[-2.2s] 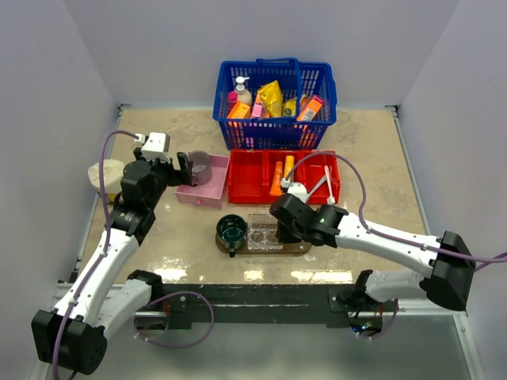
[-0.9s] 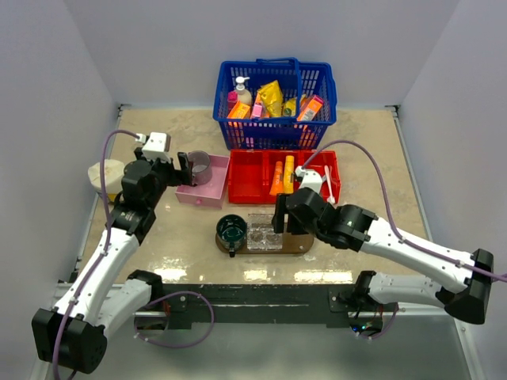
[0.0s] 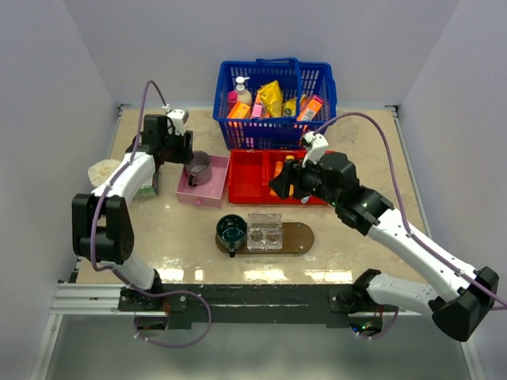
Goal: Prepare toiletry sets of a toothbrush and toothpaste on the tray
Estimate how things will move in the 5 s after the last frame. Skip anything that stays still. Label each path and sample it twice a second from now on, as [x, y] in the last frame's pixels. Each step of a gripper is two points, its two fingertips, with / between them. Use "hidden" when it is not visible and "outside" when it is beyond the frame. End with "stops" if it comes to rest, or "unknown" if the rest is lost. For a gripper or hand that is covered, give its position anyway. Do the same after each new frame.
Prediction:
robot's left gripper: [178, 153]/[193, 156] [178, 157]/[187, 158] [184, 161]/[189, 162] [186, 162]/[187, 162] [185, 165]/[186, 165] [185, 165]/[185, 165] [183, 168]/[184, 168] [184, 167]/[184, 167] [184, 165]/[184, 165] [183, 161]/[183, 161] [184, 159]/[184, 159]
robot's right gripper: [269, 183]/[285, 178] [269, 189]/[284, 184] [269, 193]/[284, 188] [269, 193]/[284, 189] [270, 193]/[284, 189] [268, 195]/[283, 191] [266, 195]/[283, 191] [265, 195]/[282, 191] [263, 188]/[279, 185] [223, 175]/[240, 170] [205, 164]/[223, 159]

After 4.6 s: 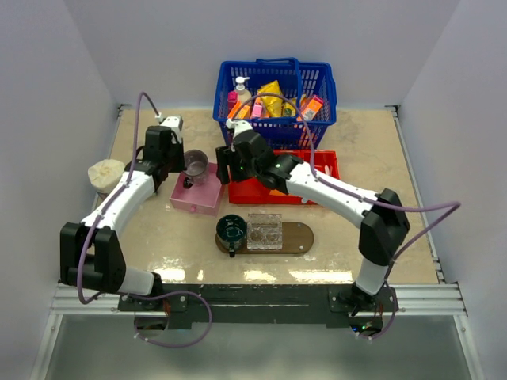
translucent purple mug: [196, 165] [196, 163] [198, 162] [201, 163] [203, 161] [207, 157] [212, 155] [244, 172] [291, 193] [304, 210] [303, 220]
robot's left gripper: [182, 161]/[182, 161] [185, 159]/[185, 159] [186, 157]/[186, 157] [192, 158]/[192, 158] [191, 154]/[196, 155] [178, 141]/[201, 143] [175, 139]/[199, 140] [216, 144]/[235, 151] [184, 145]/[207, 147] stops
robot's right gripper: [219, 174]/[236, 169] [203, 160]/[220, 155] [206, 159]/[221, 155] [214, 160]/[215, 160] [213, 158]/[215, 158] [211, 155]/[213, 154] [216, 146]/[218, 146] [254, 163]/[257, 162] [306, 185]/[308, 184] [315, 202]/[317, 201] [313, 213]/[316, 212]

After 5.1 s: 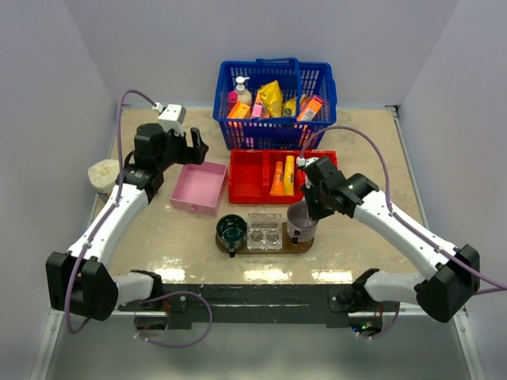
robot's right gripper: [311, 214]/[314, 213] [311, 222]/[314, 221] [309, 221]/[312, 221] [309, 223]/[312, 222] [308, 223]/[312, 222] [304, 222]/[320, 219] [304, 208]/[321, 205] [285, 221]/[300, 217] [285, 224]/[296, 221] [286, 226]/[292, 224] [288, 226]/[289, 226]

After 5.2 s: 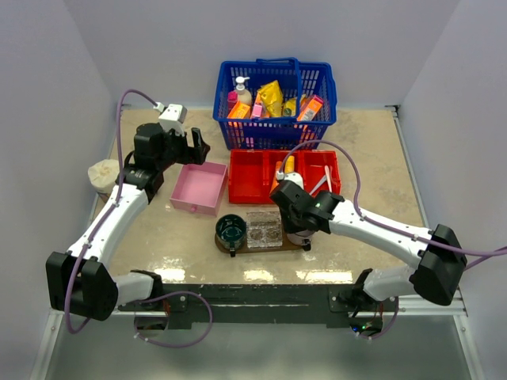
robot's left gripper: [186, 142]/[209, 147] [186, 142]/[209, 147] [186, 143]/[209, 147] [186, 143]/[209, 147] [186, 143]/[209, 147] [186, 143]/[209, 147] [187, 146]/[209, 150] [201, 174]/[217, 178] [214, 194]/[224, 198] [220, 195]/[222, 196] [221, 190]/[221, 190]
robot's right gripper: [287, 226]/[289, 226] [287, 227]/[288, 226] [285, 225]/[286, 225] [284, 225]/[285, 225] [283, 224]/[291, 222] [278, 219]/[295, 215] [284, 193]/[305, 190] [293, 169]/[313, 166] [296, 172]/[316, 169] [296, 176]/[316, 174] [296, 180]/[316, 177]

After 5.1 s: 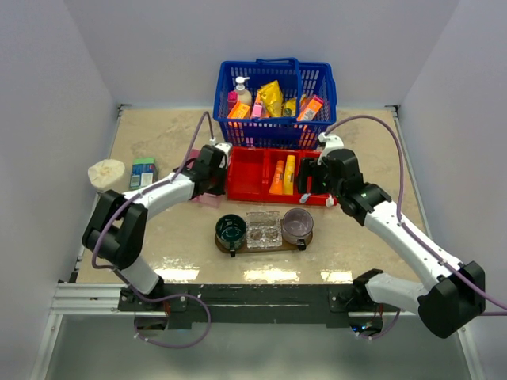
orange toothpaste tube: [276, 178] [276, 177] [278, 178] [281, 178] [281, 178] [281, 178] [280, 178] [281, 178] [281, 177] [281, 175] [280, 168]
robot's left gripper: [222, 188]/[222, 188] [220, 183]/[221, 183] [224, 177]/[229, 178] [220, 168]/[231, 170] [205, 152]/[228, 159] [195, 156]/[218, 162] [198, 156]/[221, 163] [198, 156]/[221, 163] [198, 156]/[221, 163] [200, 156]/[223, 163] [211, 156]/[231, 167]
robot's right gripper: [296, 181]/[316, 178] [295, 183]/[315, 180] [295, 185]/[315, 182] [296, 185]/[316, 182] [289, 178]/[307, 175] [274, 181]/[290, 178] [274, 187]/[289, 184] [276, 186]/[284, 185] [278, 185]/[280, 184] [281, 183]/[282, 183] [284, 173]/[285, 173]

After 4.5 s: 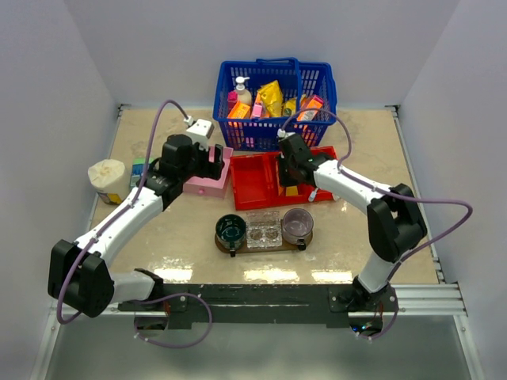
orange toothpaste tube: [281, 175] [280, 168] [270, 177] [259, 188] [257, 194] [256, 199] [256, 199] [256, 191] [257, 185] [259, 181] [260, 180]
robot's left gripper: [201, 156]/[223, 163] [212, 156]/[232, 169] [234, 164]/[246, 191] [246, 178]/[253, 209] [247, 180]/[253, 210] [250, 191]/[252, 204] [252, 198]/[253, 204] [249, 194]/[251, 200] [249, 185]/[251, 190] [248, 185]/[251, 190] [245, 178]/[256, 196]
robot's right gripper: [281, 182]/[283, 182] [284, 173]/[285, 173] [274, 174]/[275, 173] [266, 193]/[267, 192] [260, 201]/[261, 200] [261, 202]/[261, 201] [261, 201]/[261, 201] [257, 191]/[268, 184] [264, 183]/[277, 177] [263, 178]/[265, 177] [263, 178]/[263, 178]

